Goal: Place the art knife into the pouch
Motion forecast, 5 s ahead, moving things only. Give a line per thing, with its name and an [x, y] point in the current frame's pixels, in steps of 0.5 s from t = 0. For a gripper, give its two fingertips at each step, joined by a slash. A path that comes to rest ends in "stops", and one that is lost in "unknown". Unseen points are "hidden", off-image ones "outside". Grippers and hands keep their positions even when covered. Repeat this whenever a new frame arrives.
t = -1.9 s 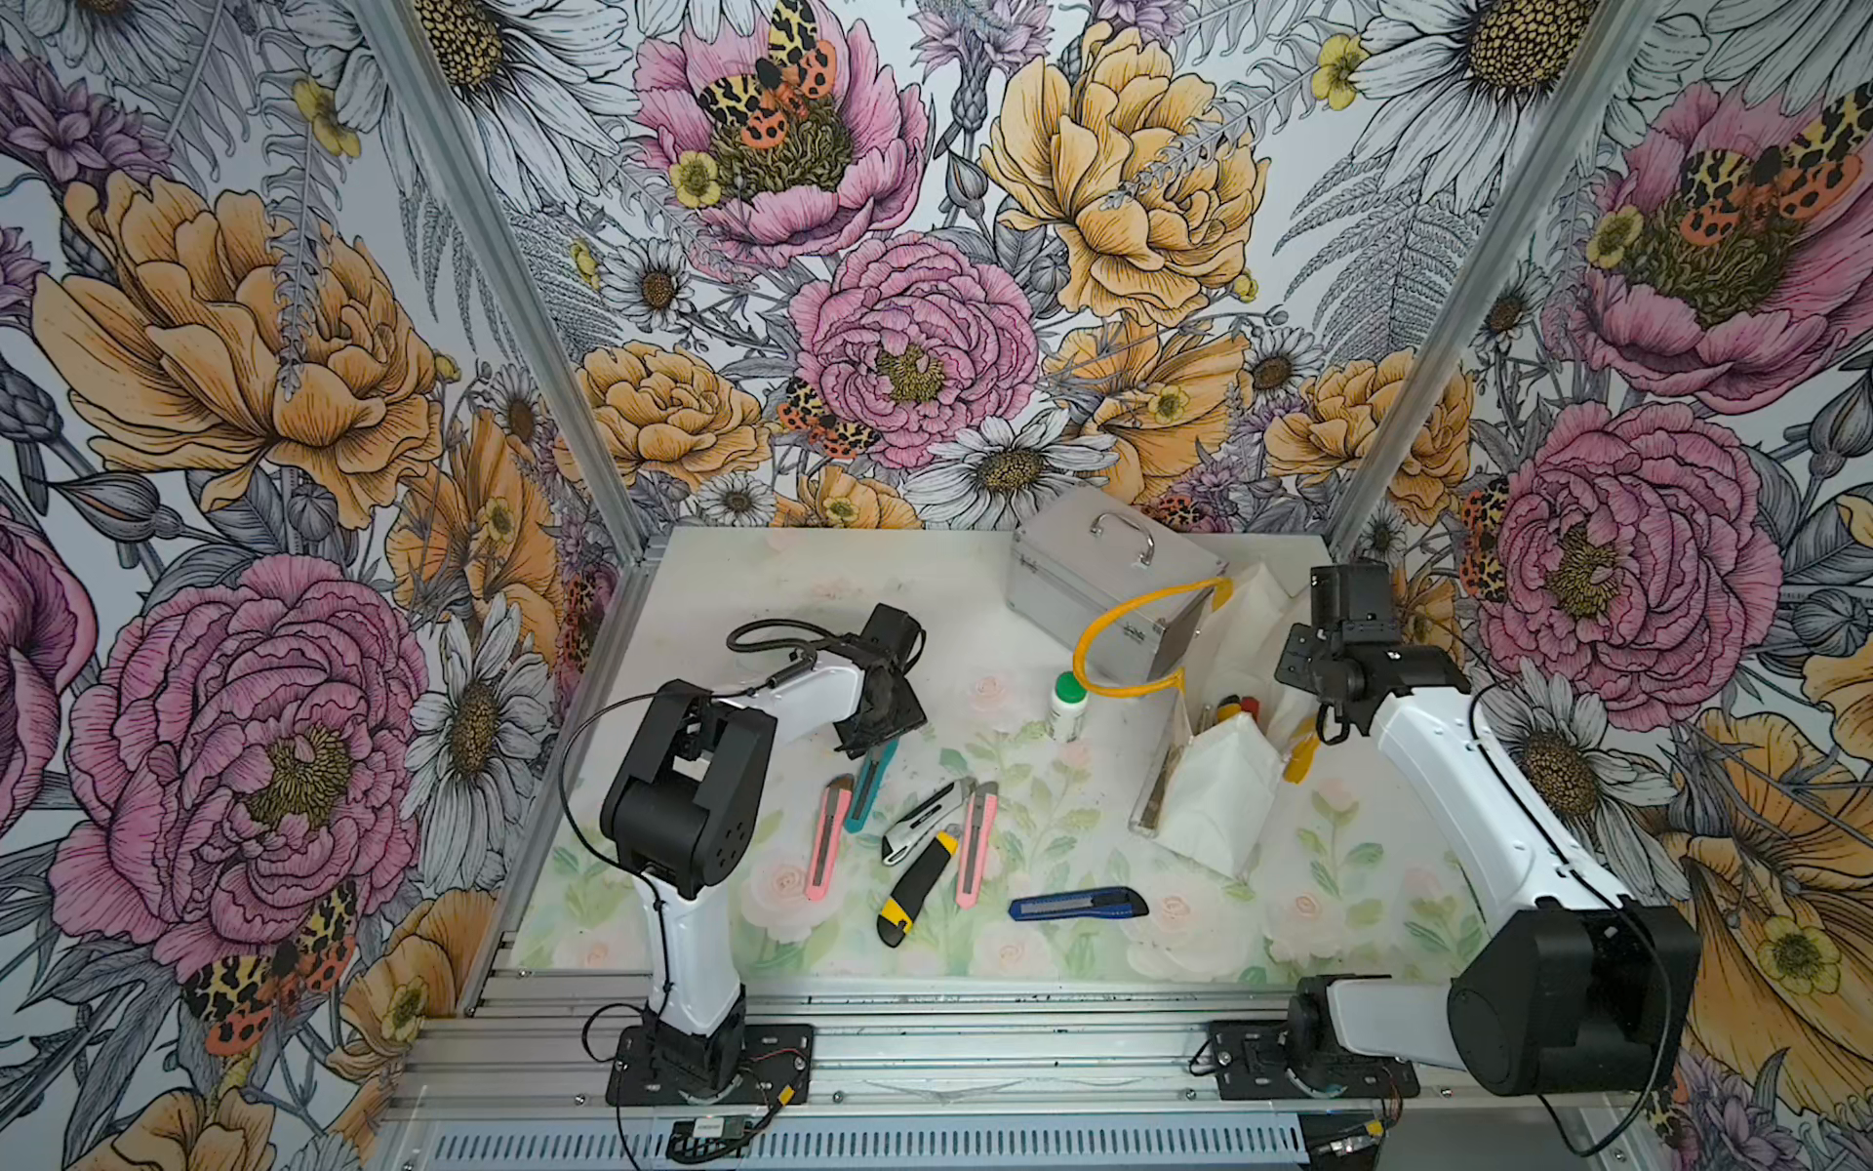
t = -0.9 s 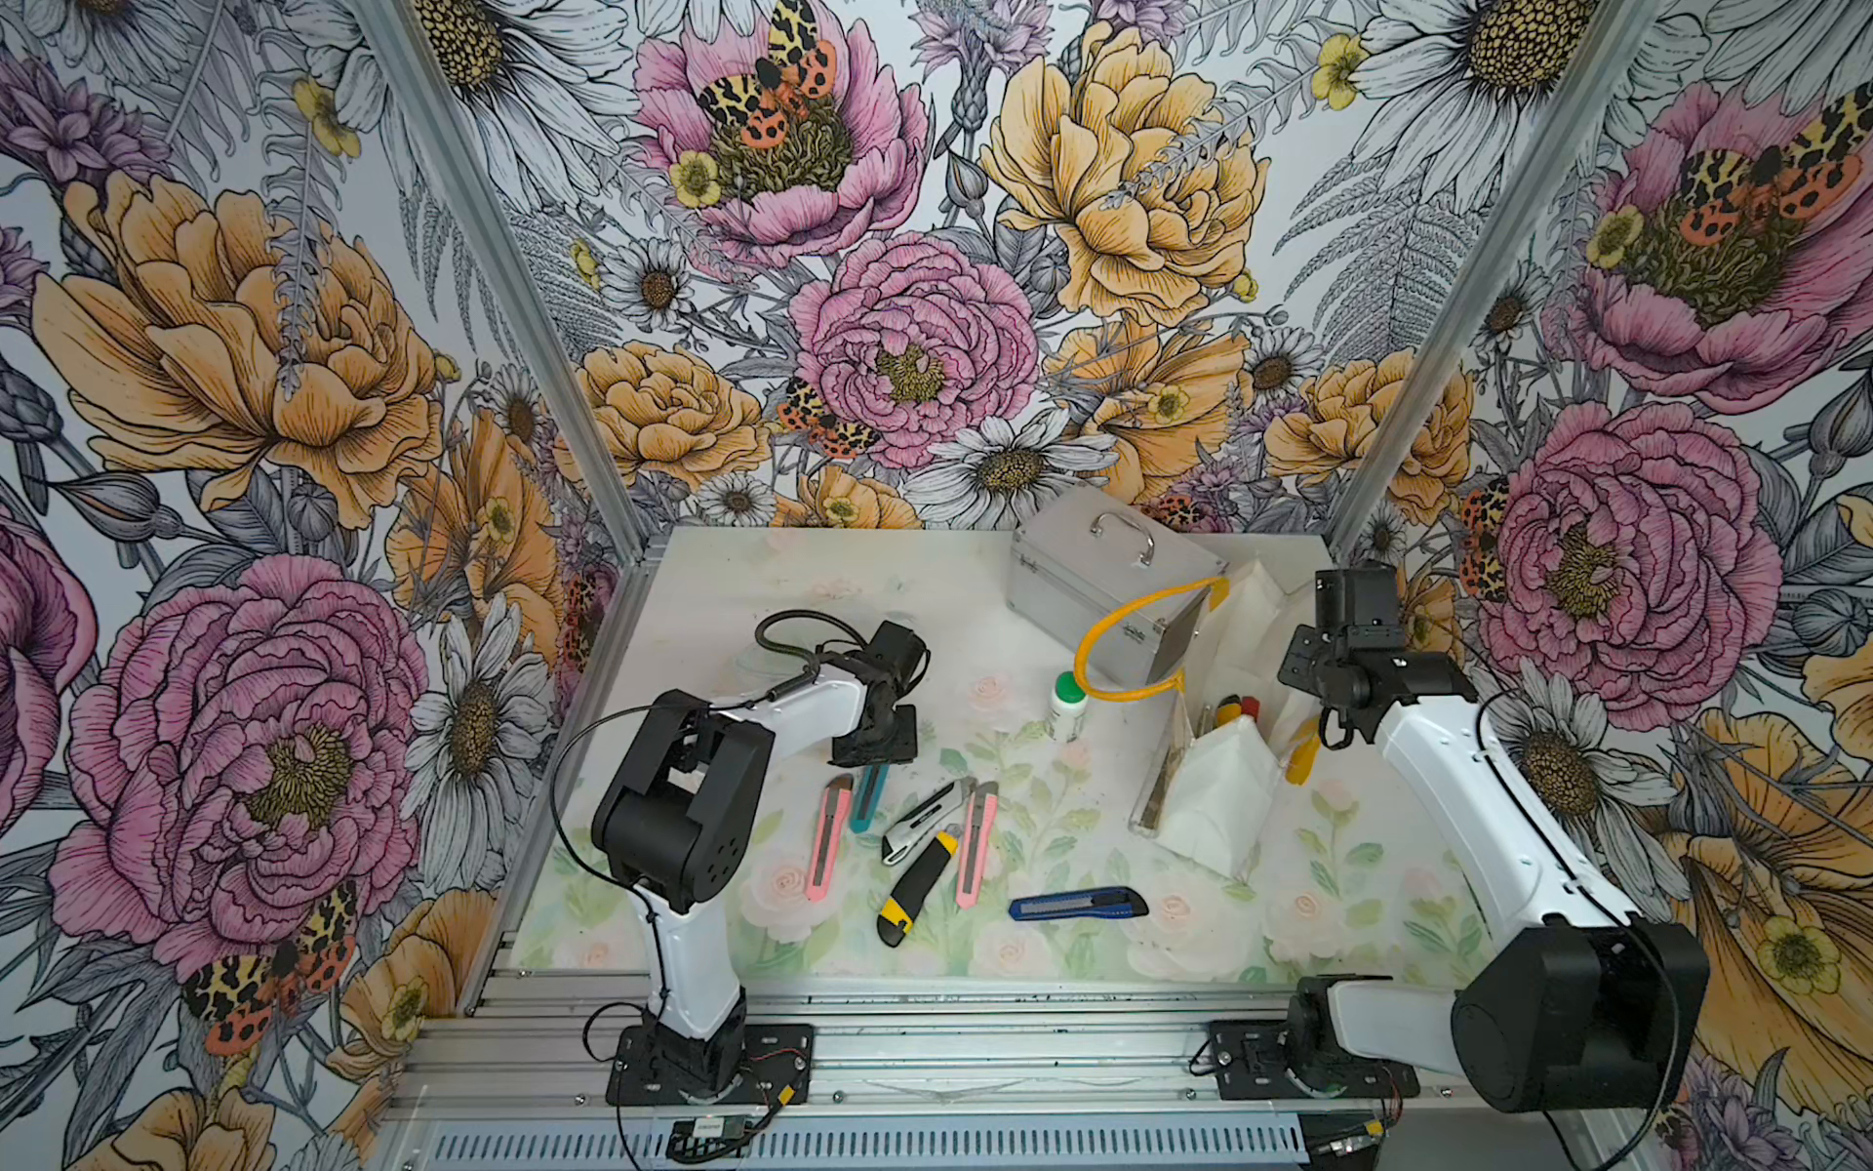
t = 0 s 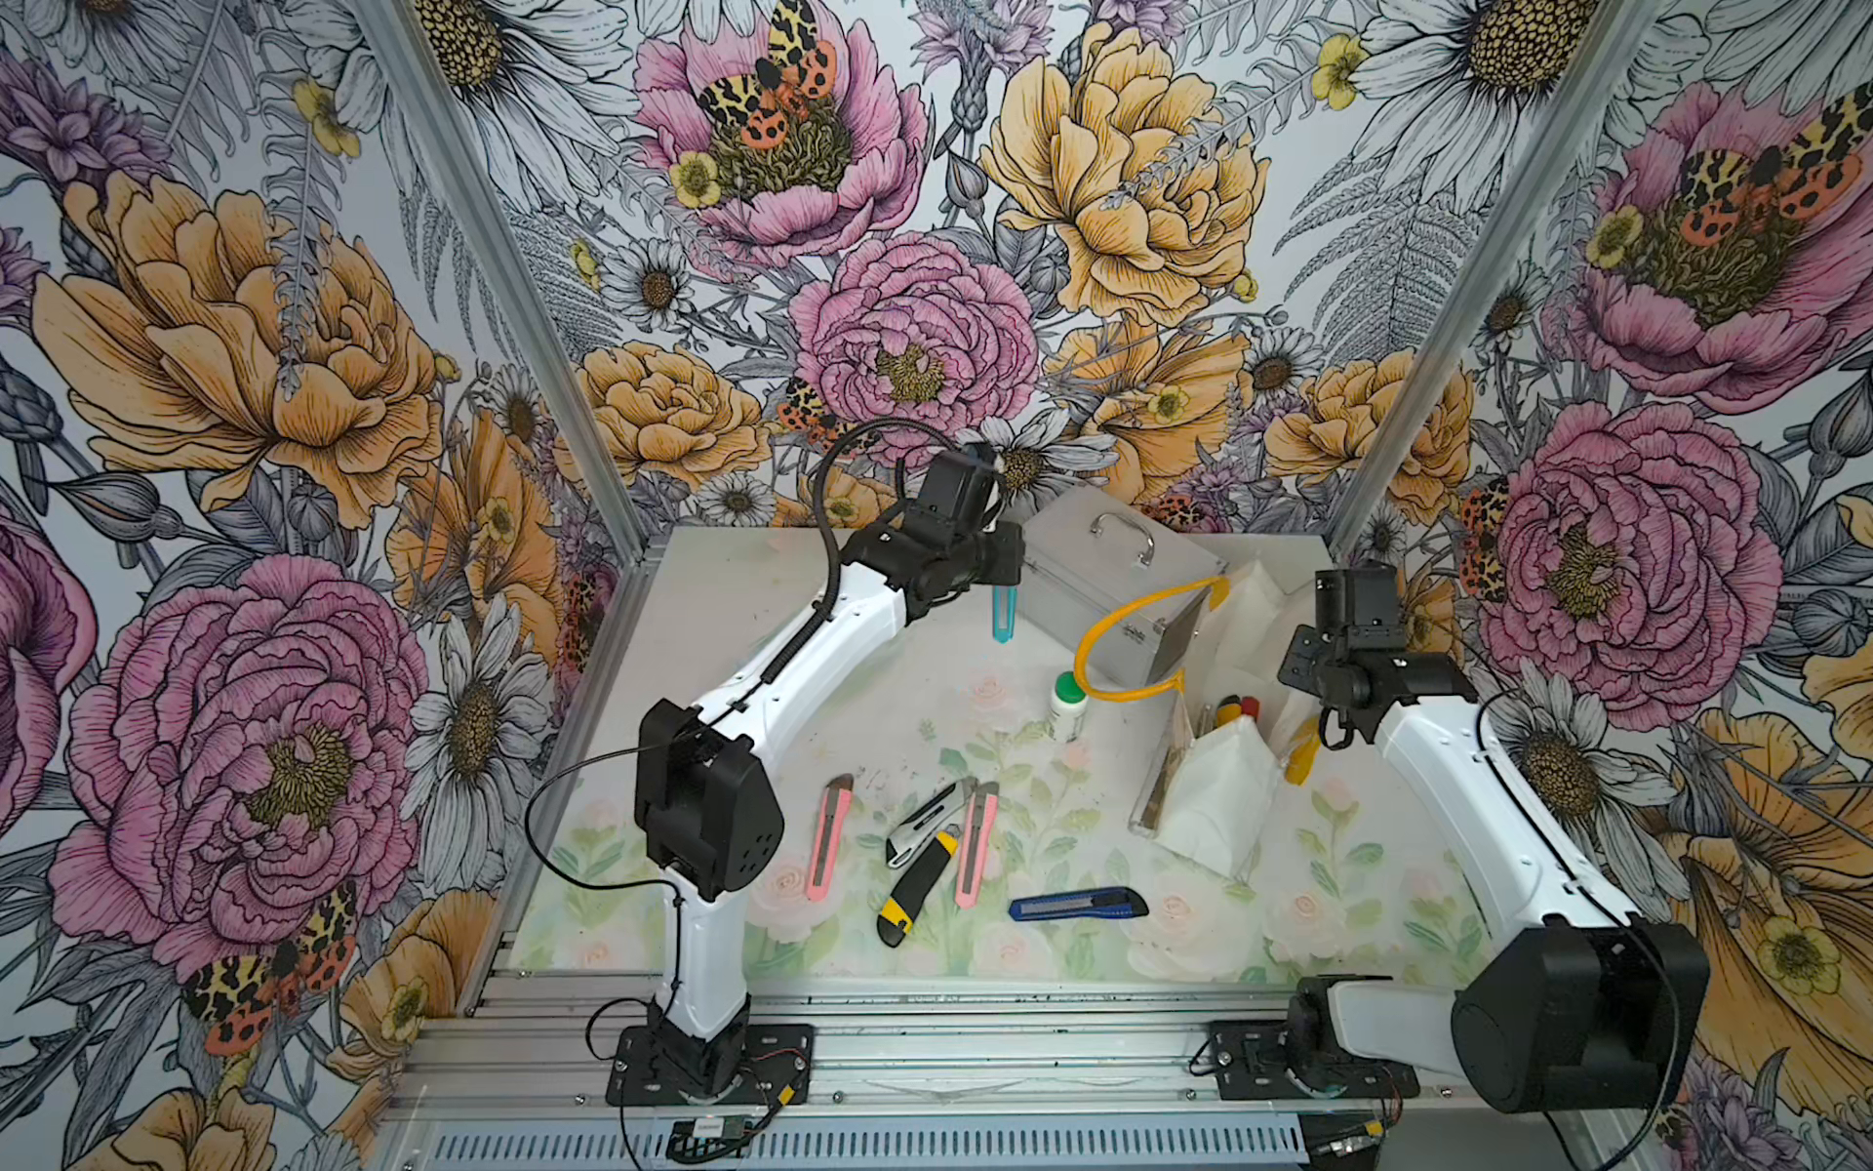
teal art knife: [1007, 583] [1165, 562] [1225, 589] [1209, 720] stops
pink art knife: [828, 837] [828, 837] hidden hidden [828, 837] [828, 837] [828, 837] [843, 832] [919, 687] [1111, 582] [1166, 606]
left gripper: [1007, 571]/[1021, 556] [1168, 542]/[1185, 527] [1230, 557]/[1250, 542] [1224, 575]/[1246, 546] [1018, 604]/[1028, 578] [918, 709]/[948, 691] [818, 814]/[868, 805] [825, 818]/[857, 812] [909, 680]/[934, 674] [1112, 563]/[1133, 545] [1171, 567]/[1193, 546]

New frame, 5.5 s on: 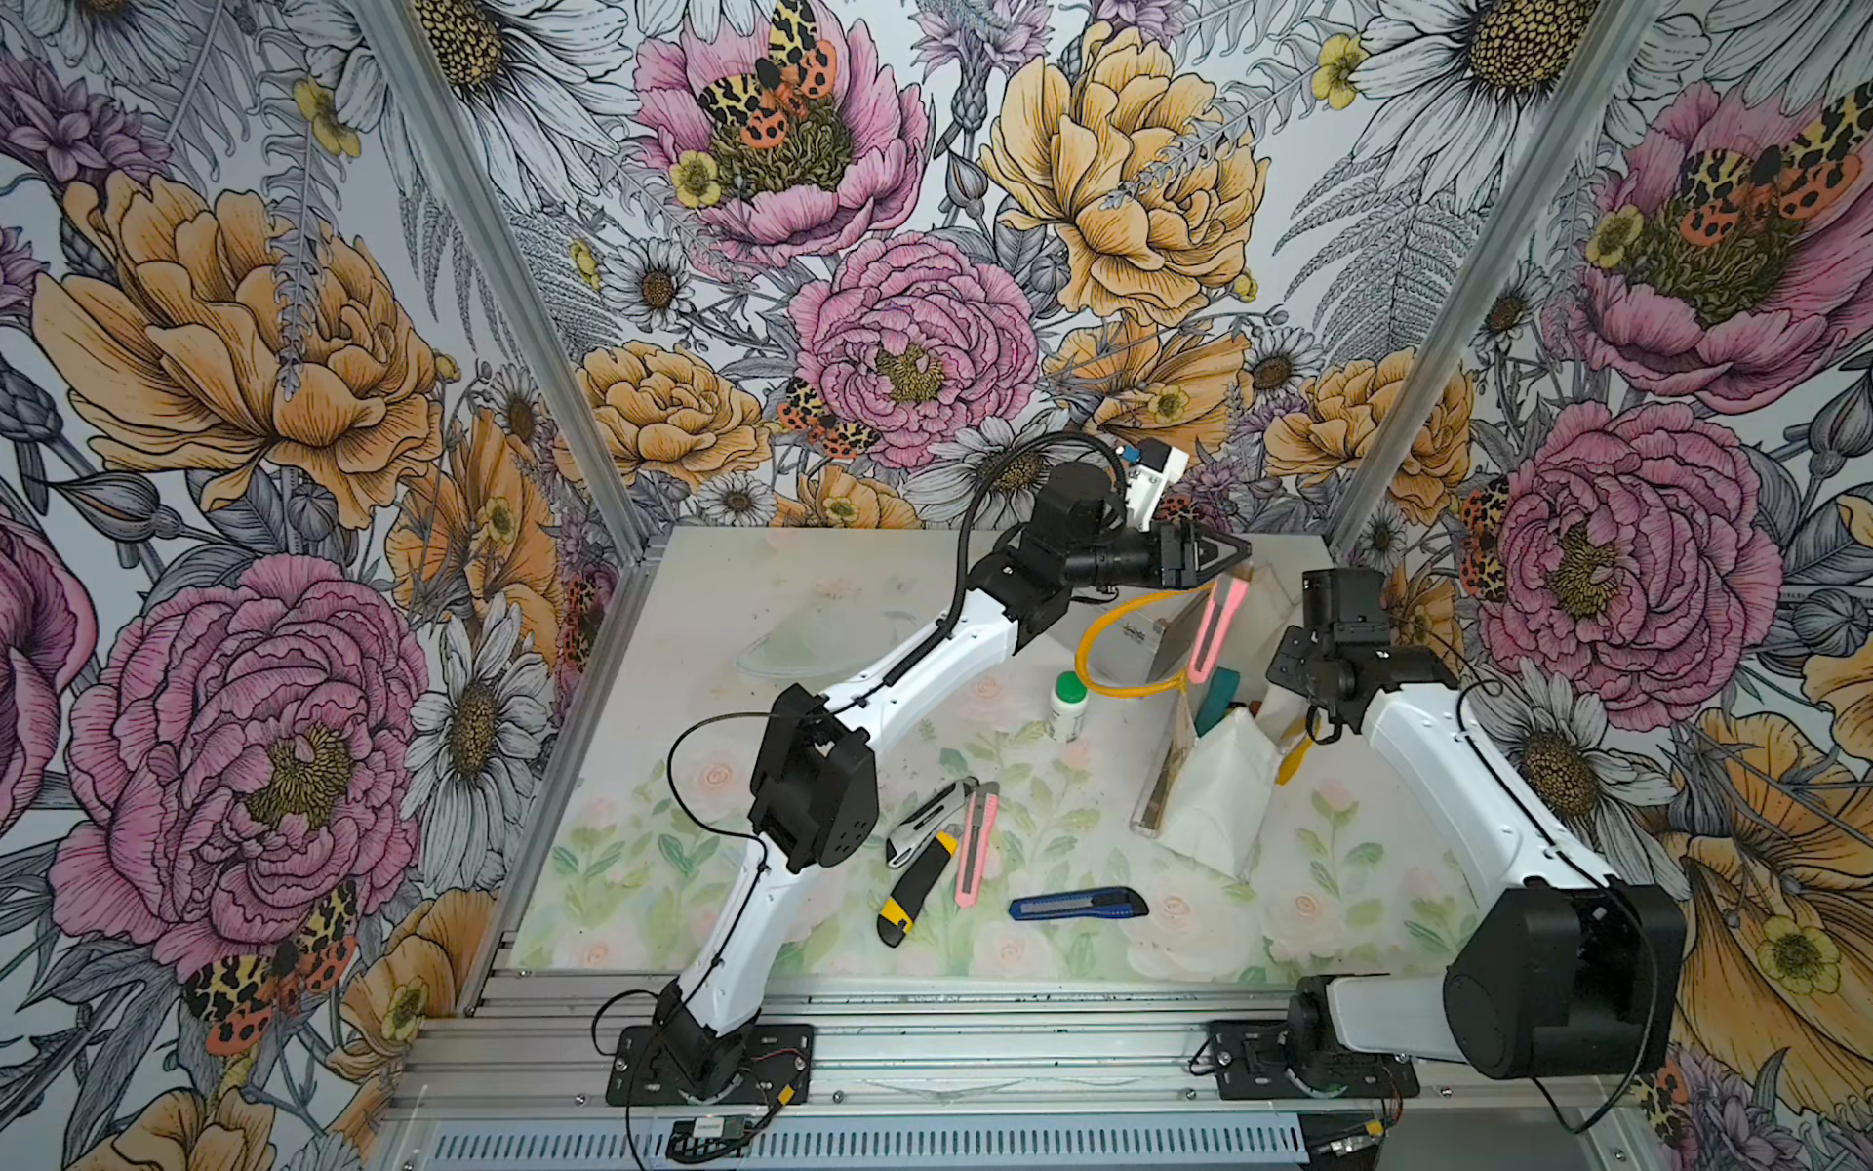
left gripper: [1226, 571]/[1250, 547] [1229, 574]/[1252, 547] [1104, 574]/[1128, 545] [1015, 636]/[1032, 607] [967, 738]/[990, 722] [936, 805]/[968, 799] [916, 826]/[953, 828] [898, 815]/[939, 819] [890, 807]/[926, 808] [890, 805]/[919, 808] [902, 790]/[931, 790]

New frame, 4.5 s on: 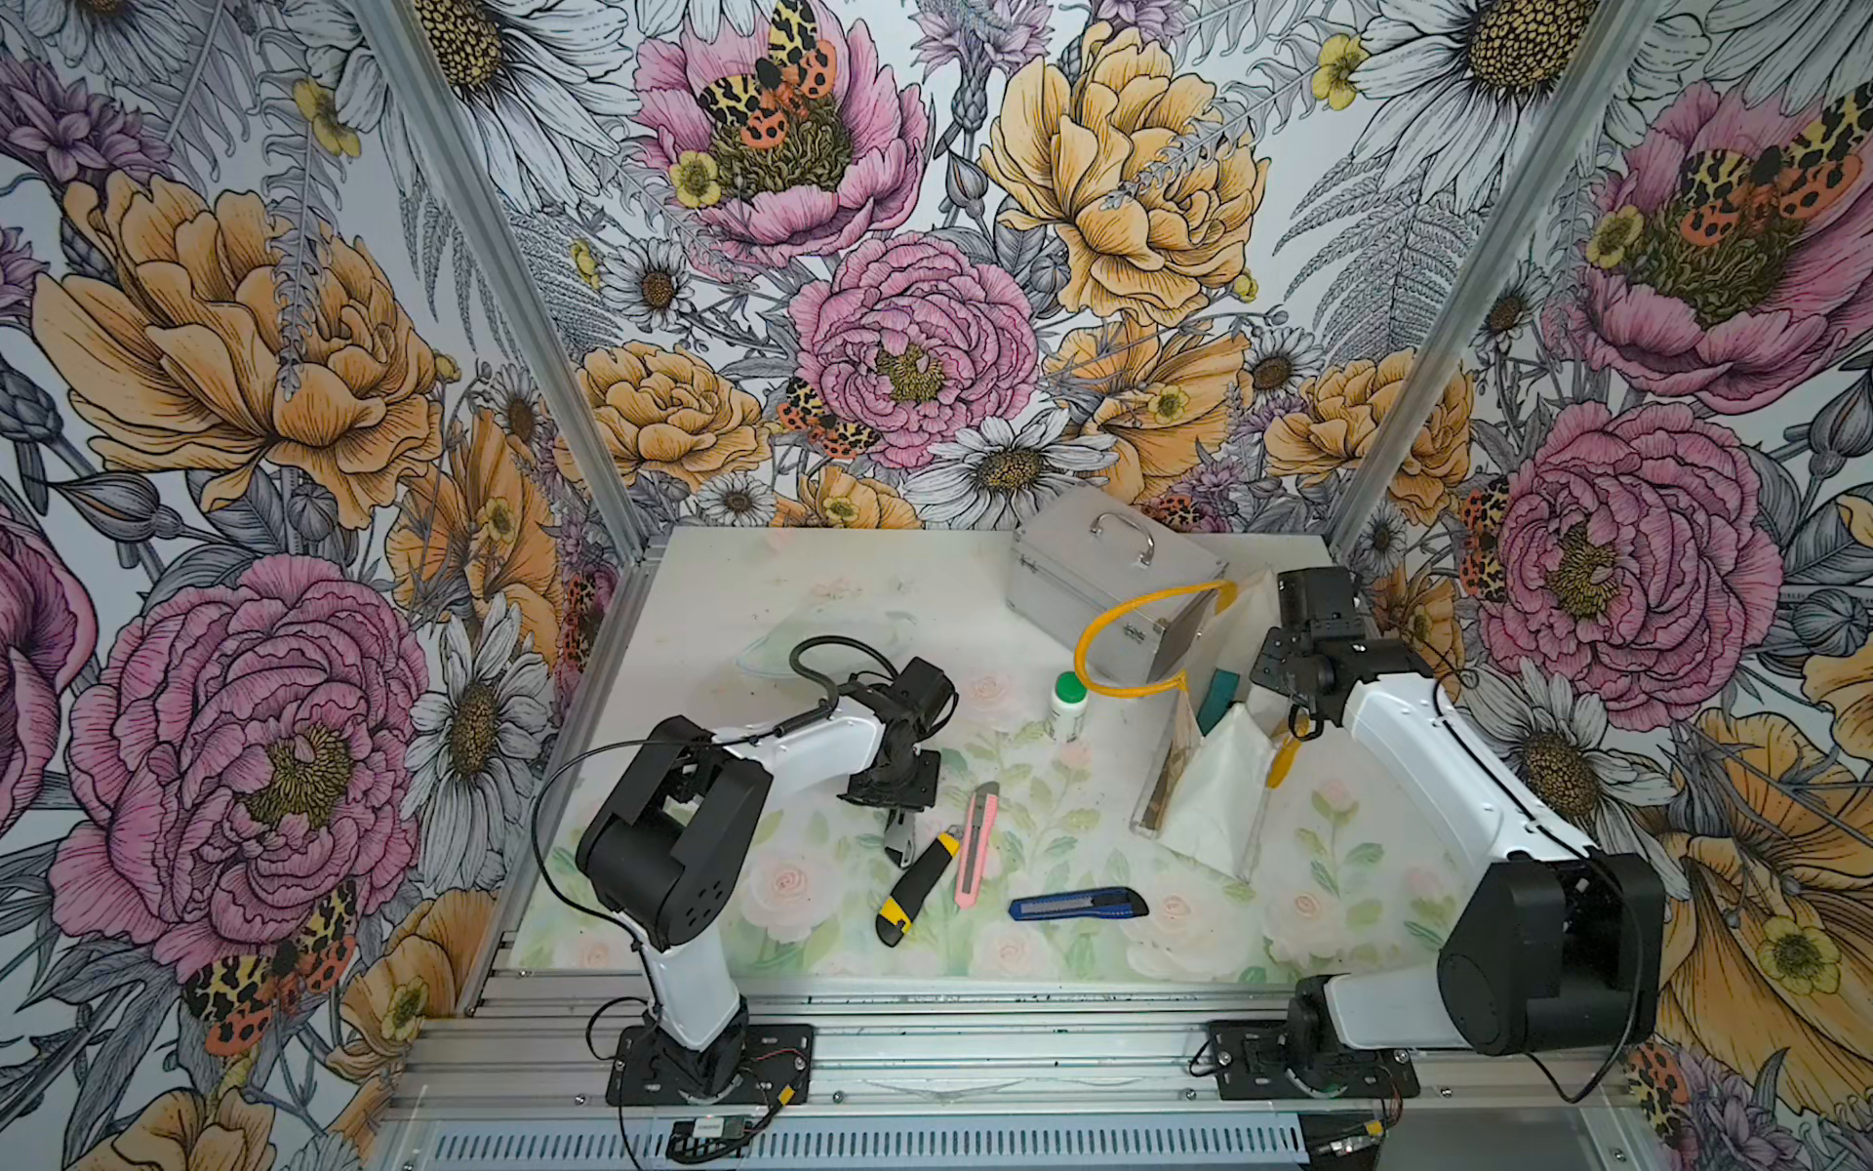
silver and black art knife: [904, 814] [913, 799] [1004, 618] [1146, 632] [1232, 641] hidden hidden hidden hidden hidden hidden
left gripper: [890, 805]/[919, 808] [901, 790]/[931, 790] [998, 618]/[1021, 606] [1142, 632]/[1166, 617] [1232, 644]/[1259, 625] [1241, 657]/[1271, 630] [1229, 662]/[1258, 635] [1079, 710]/[1101, 684] [992, 782]/[1030, 785] [974, 805]/[1014, 812] [967, 817]/[1002, 826]

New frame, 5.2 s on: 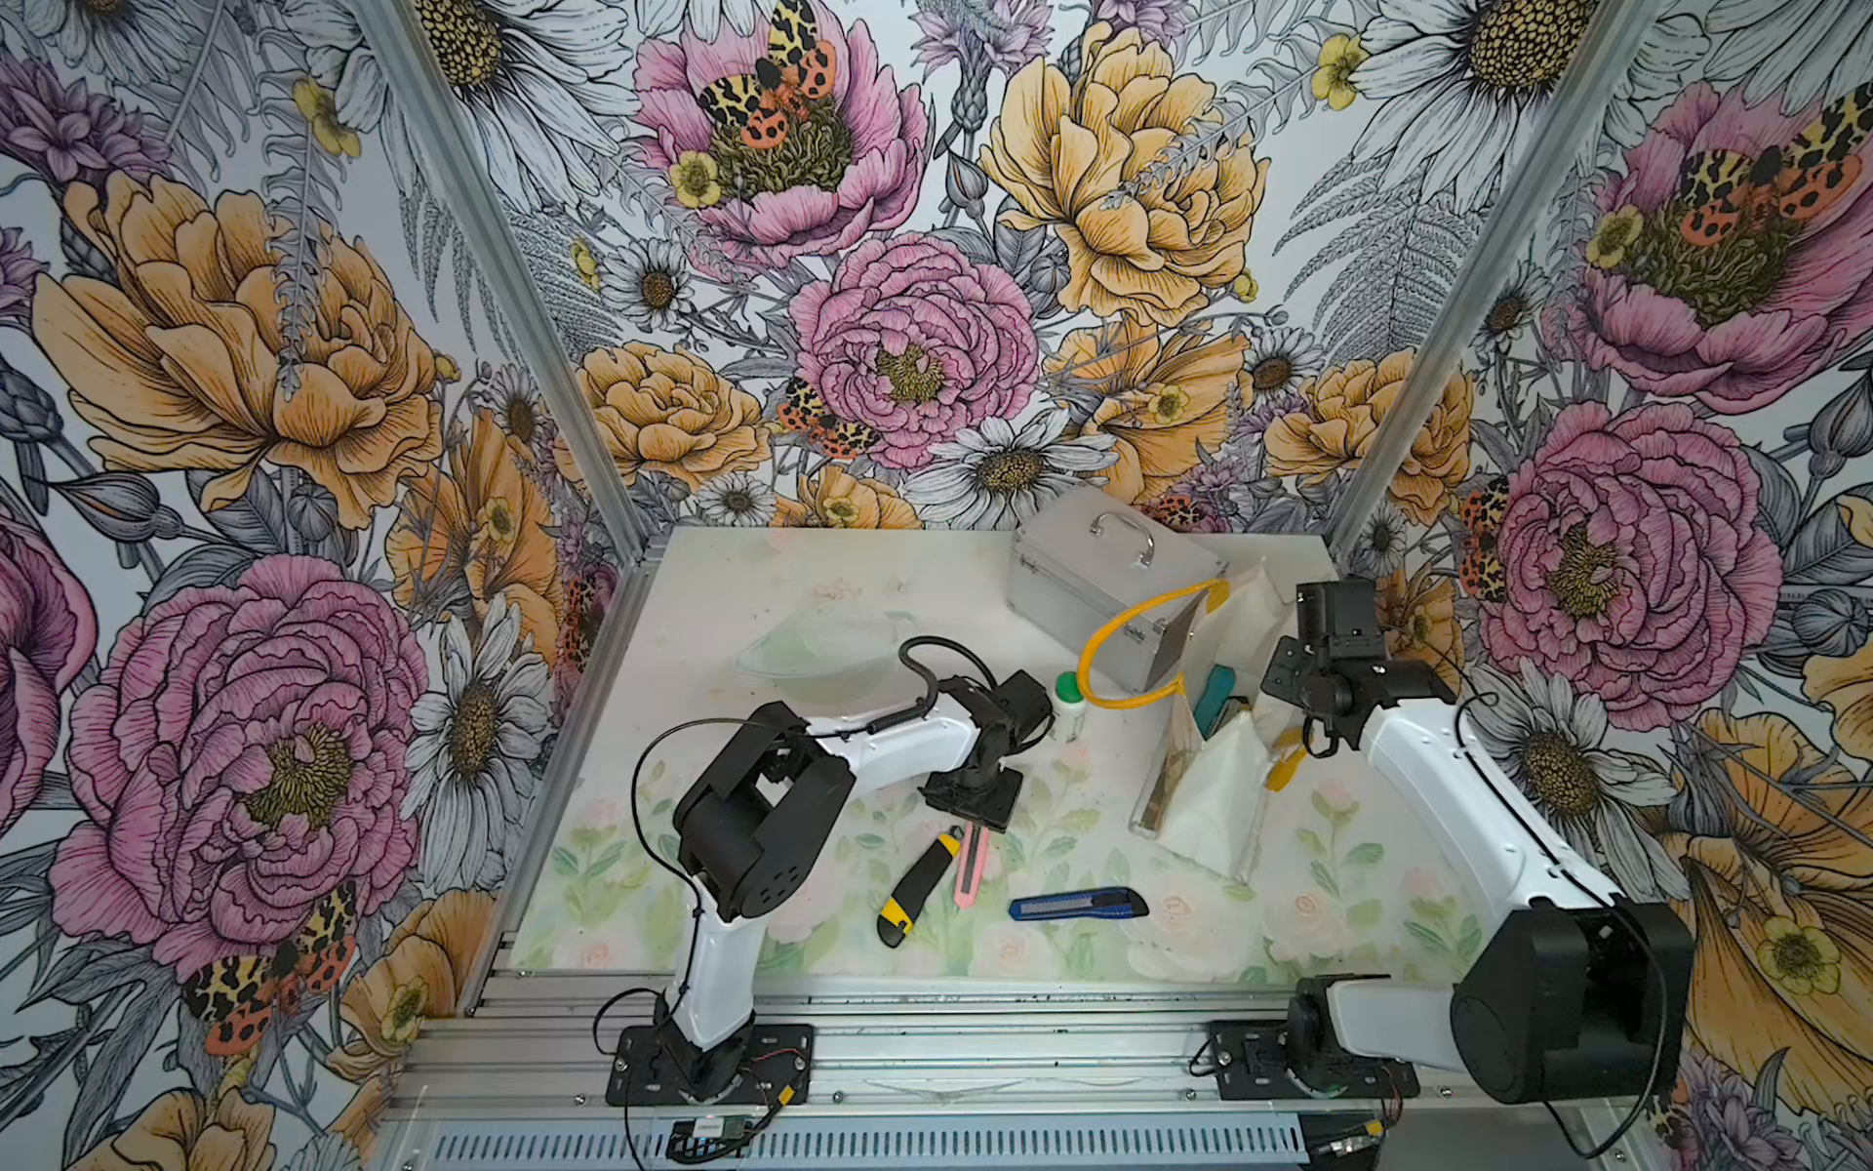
pink art knife: [975, 843] [982, 834] [991, 808] [1022, 722] [1053, 637] [1095, 573] [1151, 571] [1227, 597] [1215, 664] [1197, 732] [1191, 749]
left gripper: [966, 820]/[998, 828] [972, 807]/[1002, 816] [985, 786]/[1014, 794] [1016, 710]/[1044, 714] [1047, 633]/[1074, 633] [1092, 579]/[1115, 572] [1145, 574]/[1169, 559] [1225, 582]/[1252, 560] [1238, 619]/[1269, 589] [1245, 636]/[1277, 604] [1229, 642]/[1259, 610]

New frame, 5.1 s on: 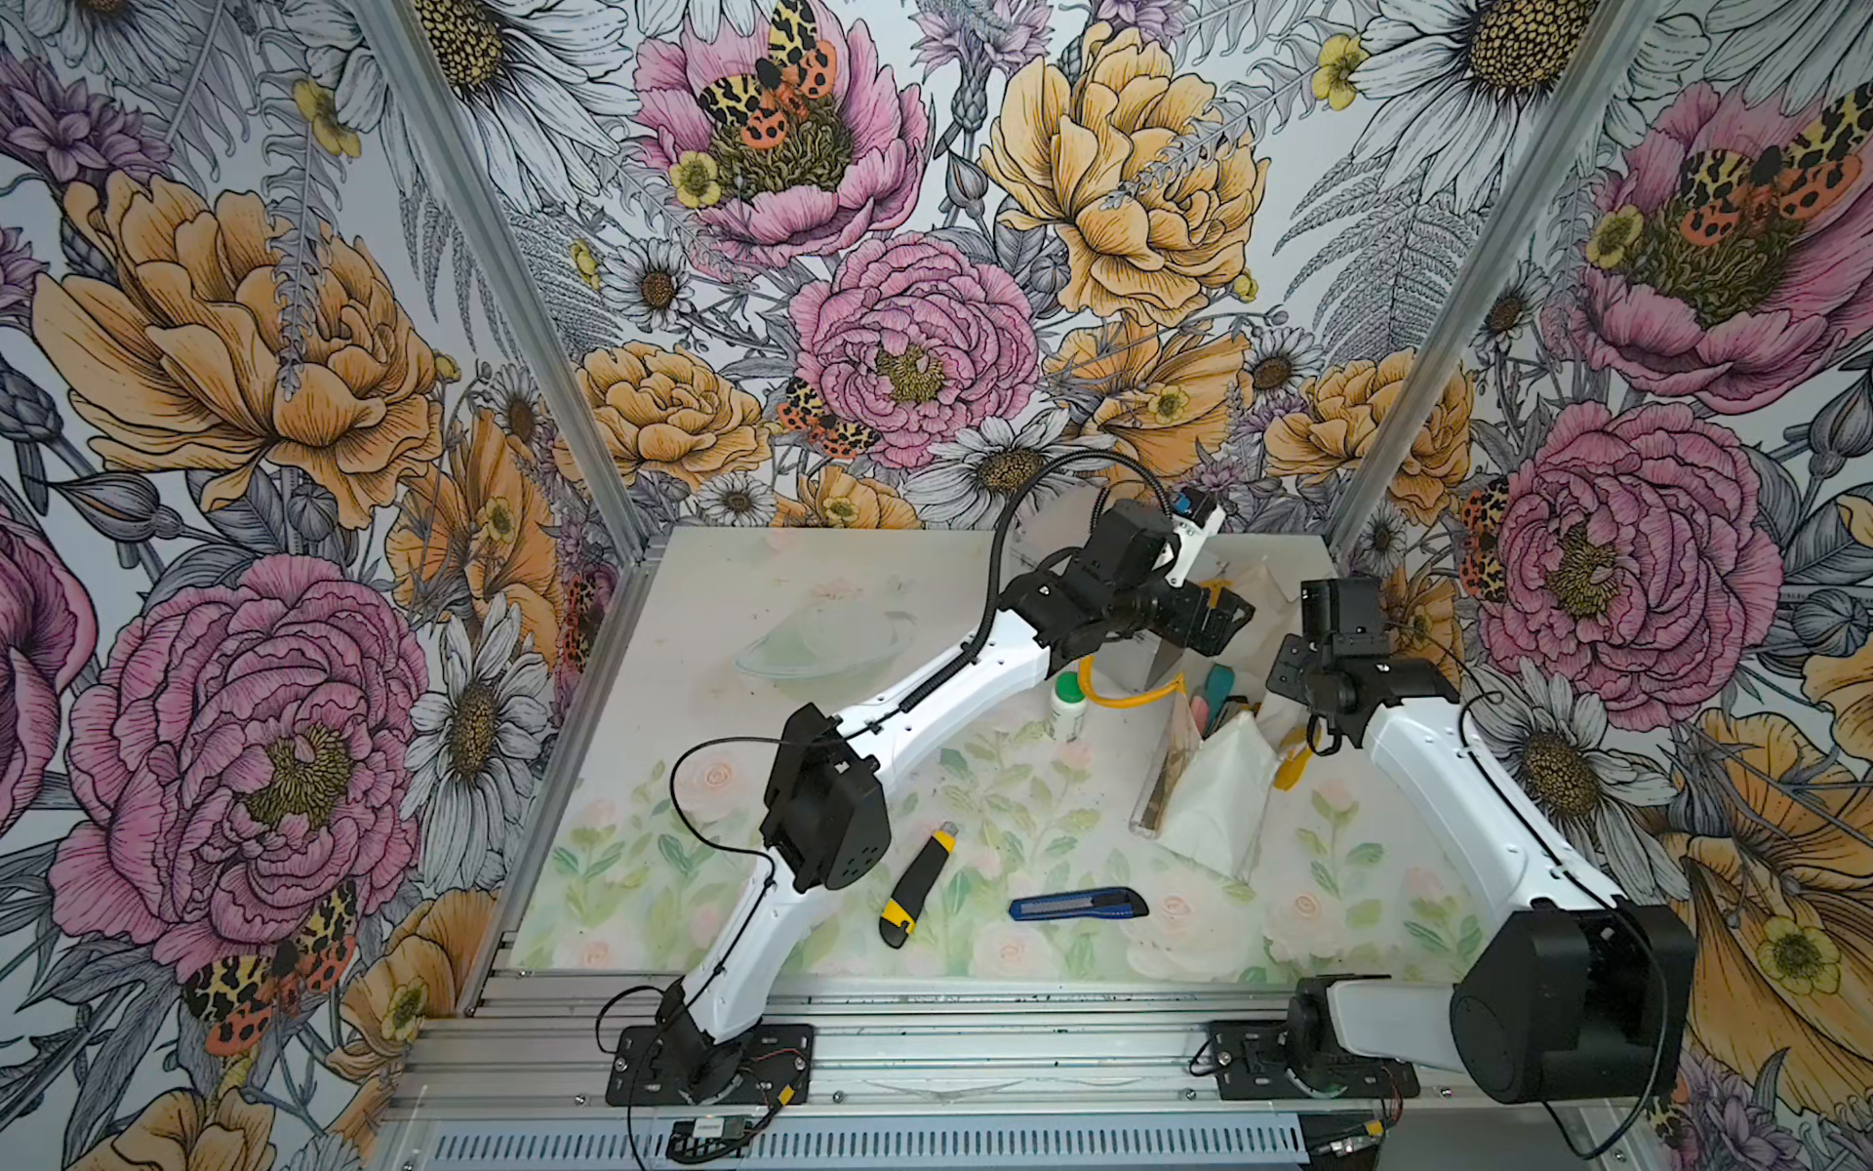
black and yellow art knife: [919, 887] [919, 887] [919, 887] [919, 887] [919, 886] [919, 881] [934, 829] [1019, 711] [1115, 594] [1185, 588] [1223, 606]
left gripper: [1223, 644]/[1252, 612] [1086, 719]/[1114, 691] [979, 798]/[1009, 778] [944, 851]/[979, 847] [915, 891]/[952, 900] [912, 881]/[944, 890] [924, 830]/[953, 839] [1007, 731]/[1034, 727] [1103, 635]/[1127, 615] [1176, 618]/[1203, 591] [1220, 609]/[1252, 585]

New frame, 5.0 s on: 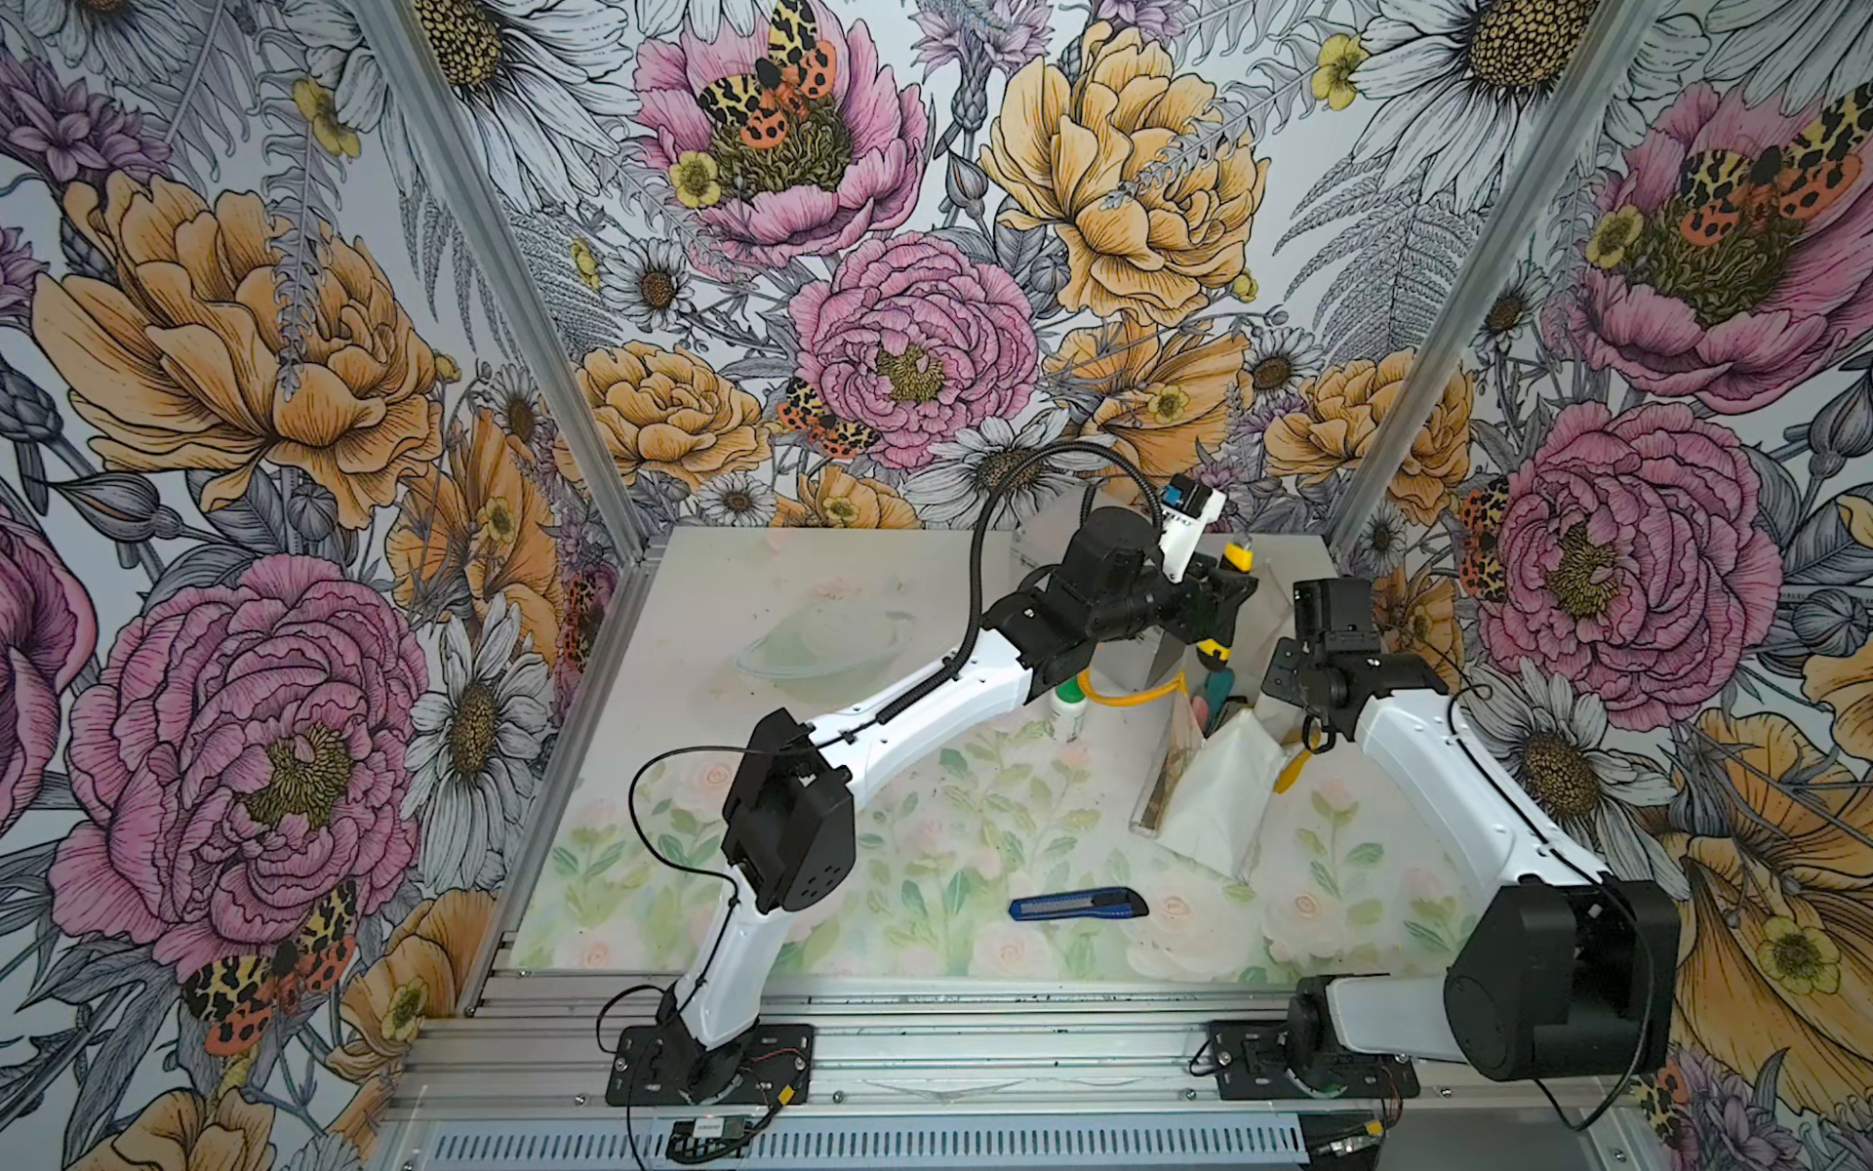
black and yellow art knife: [1223, 606] [1208, 739] stops
blue art knife: [1077, 905] [1077, 905] [1077, 905] [1077, 905] [1077, 905] [1077, 906] [1077, 908] [1074, 899] [1024, 820] [1124, 636] [1212, 580]
left gripper: [1220, 609]/[1252, 585] [1229, 643]/[1267, 608] [1131, 682]/[1164, 647] [1066, 808]/[1101, 773] [1063, 870]/[1101, 840] [1078, 902]/[1118, 871] [1095, 931]/[1135, 899] [1092, 919]/[1127, 893] [1045, 843]/[1077, 817] [1127, 659]/[1155, 628] [1206, 594]/[1232, 565]

